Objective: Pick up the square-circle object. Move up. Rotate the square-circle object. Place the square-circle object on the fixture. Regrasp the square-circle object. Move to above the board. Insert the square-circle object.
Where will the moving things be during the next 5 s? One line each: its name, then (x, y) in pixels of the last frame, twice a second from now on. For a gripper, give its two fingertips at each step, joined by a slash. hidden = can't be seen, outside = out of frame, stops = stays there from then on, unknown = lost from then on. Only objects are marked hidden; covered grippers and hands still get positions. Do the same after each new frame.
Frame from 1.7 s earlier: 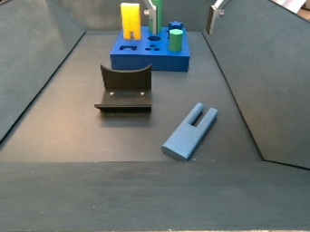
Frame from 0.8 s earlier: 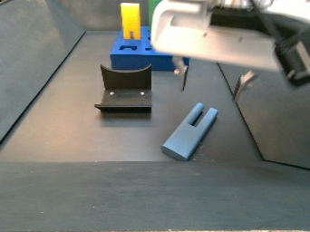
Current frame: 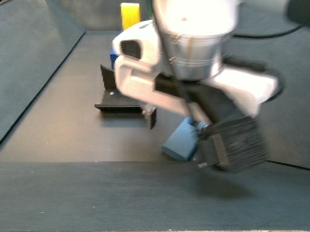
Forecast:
light blue square-circle object: (190, 133) (190, 133) (190, 133) (190, 131) (190, 127) (191, 119) (196, 103) (206, 78) (210, 63) (215, 67) (217, 72)
gripper: (154, 128)/(196, 144) (162, 138)/(201, 153) (162, 136)/(200, 151) (171, 138)/(188, 145) (172, 135)/(189, 142) (173, 128)/(191, 135) (176, 115)/(194, 122) (188, 79)/(206, 86) (190, 71)/(206, 79) (192, 70)/(204, 80) (195, 70)/(201, 81)

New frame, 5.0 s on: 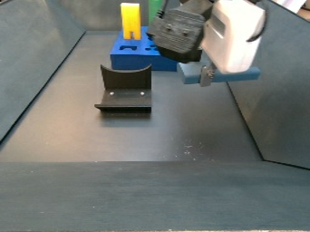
light blue square-circle object: (217, 72) (217, 76) (217, 80) (216, 84) (213, 86) (209, 90) (204, 93) (201, 107) (198, 115) (196, 121) (195, 124)
gripper: (195, 70)/(201, 81) (198, 70)/(198, 81) (201, 71)/(195, 80) (203, 72)/(192, 79) (206, 74)/(190, 77) (207, 75)/(189, 75) (206, 84)/(189, 84) (203, 97)/(187, 97) (201, 105)/(185, 105) (200, 110)/(184, 110) (209, 105)/(174, 106)

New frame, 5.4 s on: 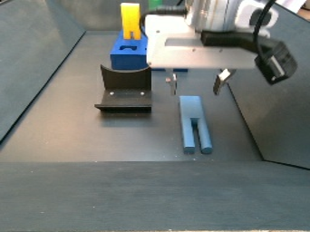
gripper: (212, 93)/(175, 93) (215, 78)/(177, 80) (212, 79)/(180, 88) (206, 76)/(184, 93) (201, 74)/(190, 95) (194, 73)/(198, 97) (188, 73)/(205, 97) (183, 74)/(211, 95) (179, 77)/(214, 92) (177, 80)/(216, 88) (176, 83)/(216, 85)

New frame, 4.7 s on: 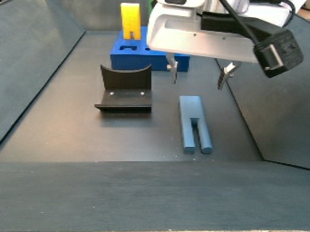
light blue square-circle object: (195, 124) (195, 124) (195, 124) (195, 124) (195, 119) (198, 107) (201, 91) (204, 76) (209, 58) (192, 45) (169, 39)
gripper: (176, 82)/(216, 87) (177, 86)/(216, 88) (176, 98)/(213, 100) (175, 108)/(210, 109) (184, 110)/(199, 110) (186, 96)/(202, 97) (187, 80)/(205, 81) (189, 65)/(208, 67) (192, 48)/(212, 50) (181, 35)/(201, 36) (156, 32)/(175, 34)

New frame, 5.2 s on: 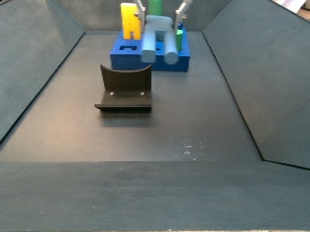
light blue square-circle object: (159, 38) (142, 37) (131, 27) (127, 27) (129, 28) (128, 37) (127, 60) (127, 73) stops
gripper: (149, 32)/(168, 33) (134, 30)/(152, 32) (123, 18)/(141, 20) (117, 16)/(135, 16) (119, 13)/(137, 13) (120, 23)/(137, 23) (121, 50)/(136, 51) (110, 54)/(144, 55) (106, 29)/(143, 30) (113, 15)/(152, 15) (136, 15)/(175, 15)

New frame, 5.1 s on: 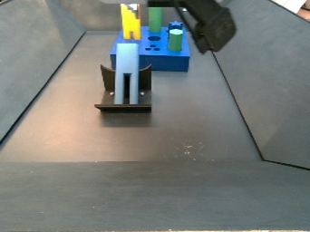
gripper: (140, 15)/(179, 15) (158, 32)/(192, 36) (159, 48)/(189, 55) (162, 50)/(186, 57) (164, 54)/(181, 56) (168, 56)/(176, 49) (173, 60)/(174, 46) (174, 60)/(176, 46) (171, 59)/(174, 45) (158, 58)/(159, 43) (150, 59)/(149, 45)

